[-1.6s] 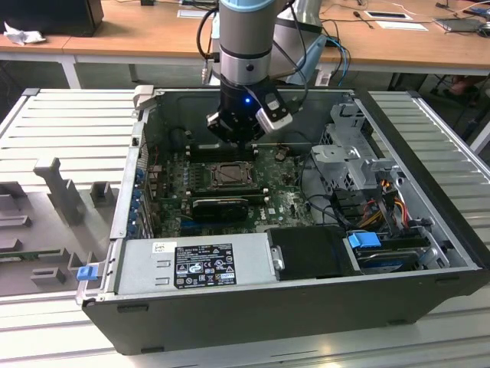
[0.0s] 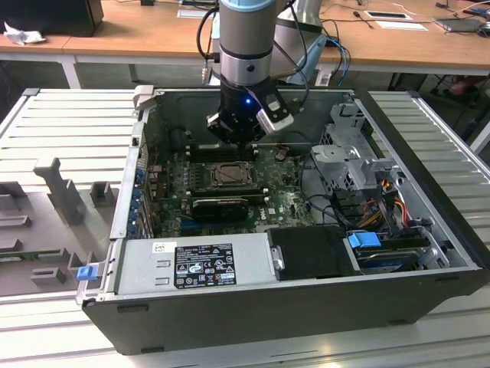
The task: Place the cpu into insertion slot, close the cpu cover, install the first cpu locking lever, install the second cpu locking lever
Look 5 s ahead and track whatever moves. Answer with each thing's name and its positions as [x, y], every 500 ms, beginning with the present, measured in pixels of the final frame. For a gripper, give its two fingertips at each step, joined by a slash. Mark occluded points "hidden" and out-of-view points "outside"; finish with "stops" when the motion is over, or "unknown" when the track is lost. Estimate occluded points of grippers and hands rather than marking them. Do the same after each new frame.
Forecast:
gripper: [241, 156]/[240, 156] [241, 157]/[240, 157] [241, 156]/[241, 156] [241, 156]/[241, 156] [241, 157]/[241, 157] [242, 158]/[241, 158] [242, 160]/[241, 160] [240, 163]/[240, 163] [241, 167]/[240, 167] stops

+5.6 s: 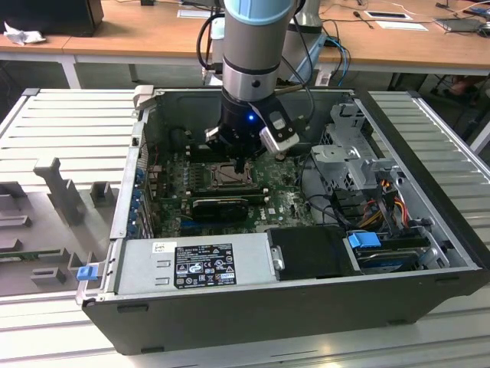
gripper: [239, 171]/[239, 171] [239, 171]/[239, 171] [239, 173]/[239, 173] [237, 176]/[237, 176] [224, 179]/[224, 179] [220, 184]/[220, 184] [217, 187]/[216, 187] [212, 188]/[211, 188] stops

